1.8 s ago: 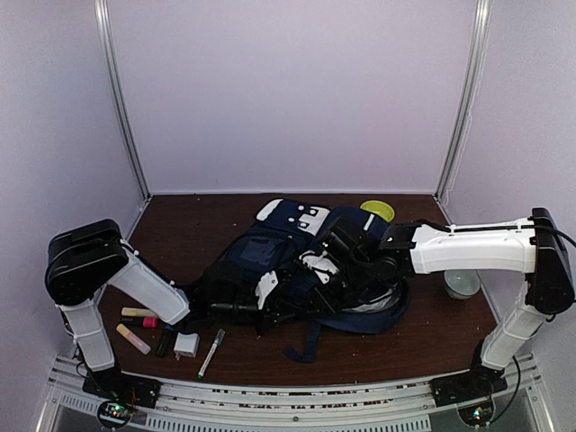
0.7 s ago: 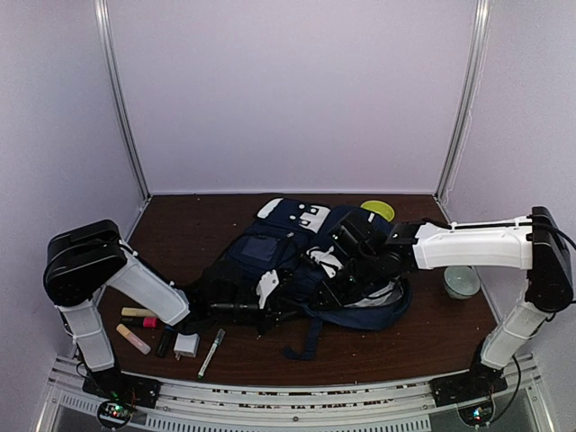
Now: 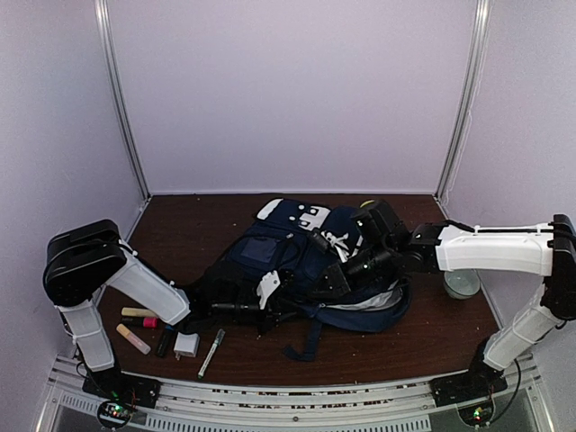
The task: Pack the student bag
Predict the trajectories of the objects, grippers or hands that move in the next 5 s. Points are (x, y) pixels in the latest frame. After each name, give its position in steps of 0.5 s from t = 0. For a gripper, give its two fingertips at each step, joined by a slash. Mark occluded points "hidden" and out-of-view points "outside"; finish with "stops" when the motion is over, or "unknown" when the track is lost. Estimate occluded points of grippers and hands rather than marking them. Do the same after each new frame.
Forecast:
robot's right gripper: (308, 293)/(311, 292) (321, 303)/(332, 300) (311, 309)/(326, 319) (306, 308)/(317, 320) (305, 306)/(314, 317) (303, 306)/(311, 315) (299, 313)/(311, 317) (324, 322)/(334, 314) (314, 312)/(321, 306) (310, 309)/(315, 306) (322, 314)/(326, 309)

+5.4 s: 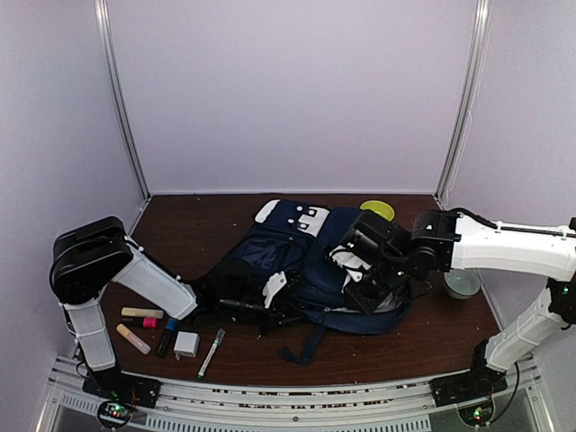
navy blue backpack: (316, 267) (316, 267) (316, 267) (316, 267) (316, 267) (316, 267) (314, 267) (300, 267) (269, 268) (263, 269) (263, 269)
white pen: (212, 353) (212, 353) (212, 353) (212, 353) (212, 353) (212, 353) (212, 353) (211, 353) (208, 353) (201, 352) (200, 352)
robot's left gripper: (304, 315)/(305, 316) (306, 315)/(307, 316) (306, 315)/(307, 316) (306, 316)/(307, 317) (307, 317)/(307, 318) (306, 317)/(307, 318) (301, 310)/(302, 311) (263, 292)/(264, 293) (210, 267)/(235, 290) (246, 290)/(259, 328) (282, 316)/(282, 323)
robot's right gripper: (347, 305)/(351, 300) (325, 308)/(344, 308) (310, 317)/(328, 319) (314, 314)/(328, 315) (326, 322)/(338, 323) (328, 319)/(332, 319) (332, 314)/(336, 314) (352, 314)/(355, 314) (308, 312)/(311, 312) (281, 318)/(284, 318) (293, 319)/(296, 318)

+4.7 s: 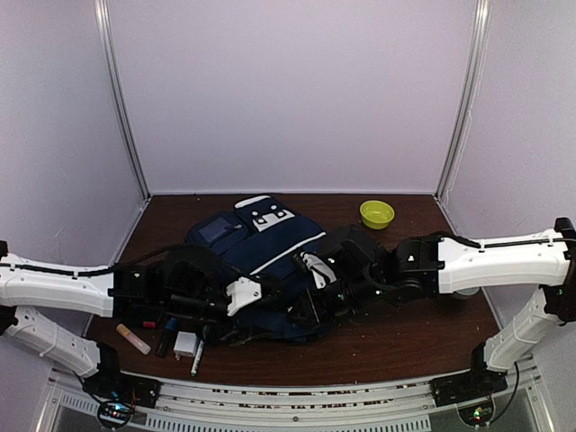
navy blue backpack: (264, 269) (263, 269) (257, 273) (255, 274) stops
robot's left gripper: (268, 298)/(273, 332) (281, 318)/(281, 319) (240, 315)/(240, 316) (245, 318)/(246, 318) (246, 318)/(246, 319) (246, 318)/(246, 319) (246, 318)/(246, 319) (248, 319)/(248, 320) (248, 320)/(249, 321) (248, 322)/(248, 323) (246, 314)/(246, 315)
robot's right gripper: (289, 320)/(291, 319) (297, 313)/(299, 312) (313, 310)/(315, 310) (252, 336)/(264, 328) (257, 332)/(269, 324) (266, 330)/(276, 322) (272, 328)/(282, 321) (262, 327)/(268, 323) (260, 328)/(266, 324) (258, 326)/(260, 326) (276, 323)/(277, 323)

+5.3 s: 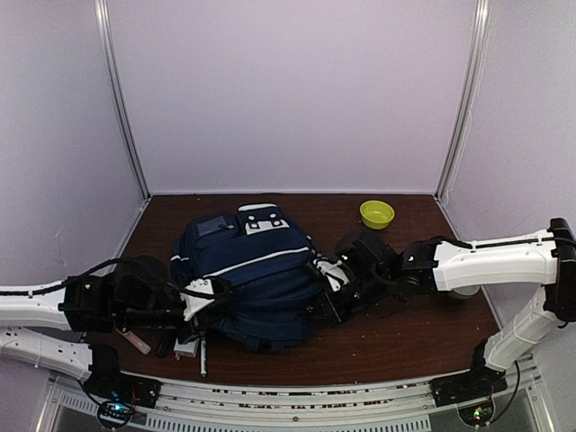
navy blue backpack: (249, 275) (249, 284) (248, 292) (246, 296) (246, 294) (253, 292) (265, 292) stops
white pen: (203, 353) (208, 355) hidden hidden hidden hidden (218, 358) stops
robot's left gripper: (228, 310)/(228, 311) (214, 276)/(227, 307) (283, 308)/(289, 338) (280, 327)/(280, 327) (251, 312)/(251, 312) (259, 313)/(259, 314) (309, 319)/(312, 332) (299, 296)/(310, 326) (242, 297)/(259, 325) (239, 298)/(257, 325) (228, 294)/(248, 320)
robot's right gripper: (311, 318)/(312, 318) (327, 310)/(328, 310) (311, 331)/(312, 331) (306, 329)/(307, 329) (316, 299)/(317, 299) (326, 278)/(327, 278) (371, 253)/(386, 248) (357, 307)/(372, 291) (337, 315)/(347, 293) (325, 310)/(332, 297) (328, 311)/(328, 311)

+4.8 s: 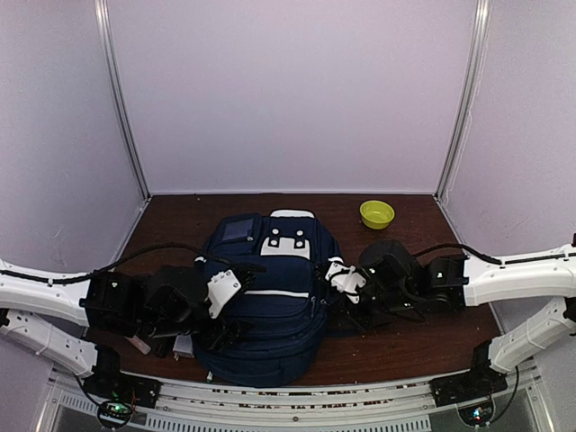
navy blue backpack: (267, 296) (267, 297) (266, 300) (265, 300) (265, 300) (265, 300) (265, 300) (258, 301) (267, 301) (279, 300) (282, 299)
white pen: (218, 358) (217, 358) (215, 357) (208, 352) hidden hidden hidden hidden (192, 345) stops
white charger: (186, 345) (186, 345) (186, 345) (184, 345) hidden hidden hidden hidden (169, 334) stops
robot's left gripper: (233, 298)/(252, 324) (224, 292)/(244, 317) (217, 299)/(236, 319) (189, 309)/(209, 324) (209, 346)/(235, 357) (220, 341)/(242, 344) (237, 351)/(239, 351) (196, 344)/(197, 344) (212, 326)/(213, 327) (266, 324)/(267, 325) (262, 327)/(263, 328)
robot's right gripper: (328, 309)/(331, 304) (319, 325)/(320, 325) (250, 353)/(250, 352) (244, 339)/(255, 327) (279, 319)/(294, 307) (290, 328)/(304, 319) (299, 329)/(313, 321) (300, 326)/(313, 318) (288, 322)/(303, 309) (313, 333)/(332, 295) (299, 319)/(308, 295)

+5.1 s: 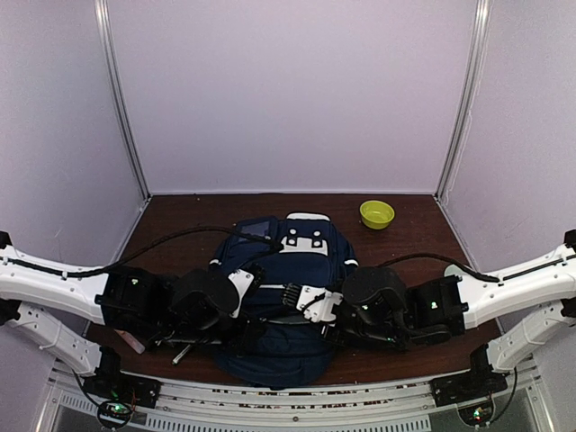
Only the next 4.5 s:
navy blue backpack: (282, 299) (286, 299) (301, 297) (301, 299) (294, 304) stops
robot's left gripper: (262, 327)/(263, 328) (233, 333)/(234, 333) (249, 317)/(250, 317) (231, 303)/(231, 303) (221, 298)/(222, 298) (158, 293)/(192, 301) (142, 338)/(175, 340) (160, 330)/(192, 335) (155, 330)/(183, 335) (168, 331)/(185, 334)
robot's right gripper: (300, 308)/(302, 302) (313, 310)/(313, 307) (336, 311)/(337, 309) (324, 298)/(325, 296) (319, 294)/(321, 292) (305, 287)/(306, 284) (296, 291)/(298, 289) (296, 298)/(298, 296) stops

